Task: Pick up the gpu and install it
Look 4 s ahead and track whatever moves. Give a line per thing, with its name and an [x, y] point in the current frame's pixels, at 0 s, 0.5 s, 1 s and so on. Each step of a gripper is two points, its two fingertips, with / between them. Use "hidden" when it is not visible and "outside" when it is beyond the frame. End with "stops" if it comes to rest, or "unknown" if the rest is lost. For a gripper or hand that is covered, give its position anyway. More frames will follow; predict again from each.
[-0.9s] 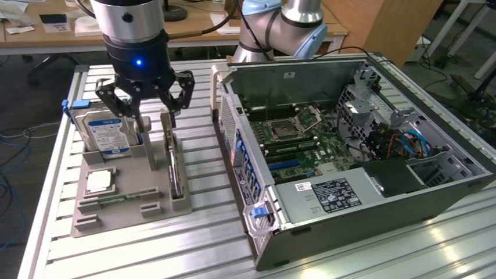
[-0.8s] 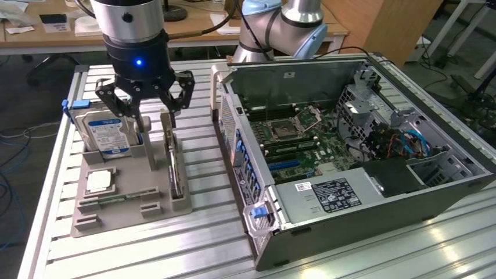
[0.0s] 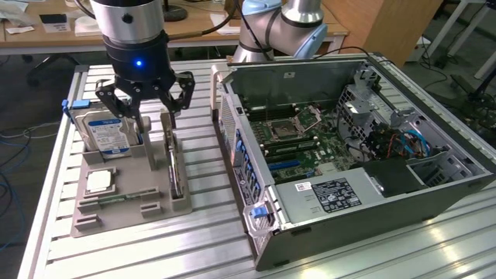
gripper: [172, 126]/[143, 131] [173, 129]/[144, 133] [174, 131]/[146, 135] [175, 134]/[147, 138] [176, 138]/[148, 142] [178, 141]/[150, 145] [179, 143]/[151, 148] [180, 145]/[153, 150] [181, 147]/[153, 151]

